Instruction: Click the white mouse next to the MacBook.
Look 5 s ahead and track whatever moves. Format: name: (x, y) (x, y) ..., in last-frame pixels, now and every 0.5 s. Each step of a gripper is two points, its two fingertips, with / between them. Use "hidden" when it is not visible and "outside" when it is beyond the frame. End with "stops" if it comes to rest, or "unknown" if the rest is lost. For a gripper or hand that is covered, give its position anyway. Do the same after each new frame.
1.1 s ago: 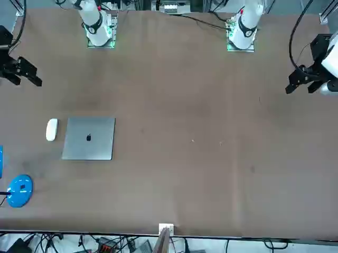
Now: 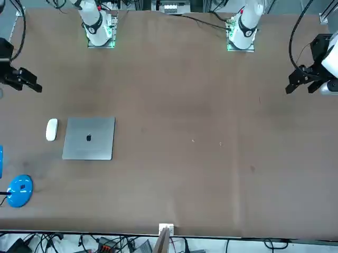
left gripper: (41, 92)/(21, 90) (39, 102)/(27, 102) (39, 111)/(34, 111) (45, 117)/(41, 117) (52, 120)/(48, 120) (55, 124)/(52, 123) (58, 125)/(54, 125) (57, 125)/(53, 124) (55, 125)/(50, 124) (53, 125)/(46, 124) (44, 113)/(32, 113)

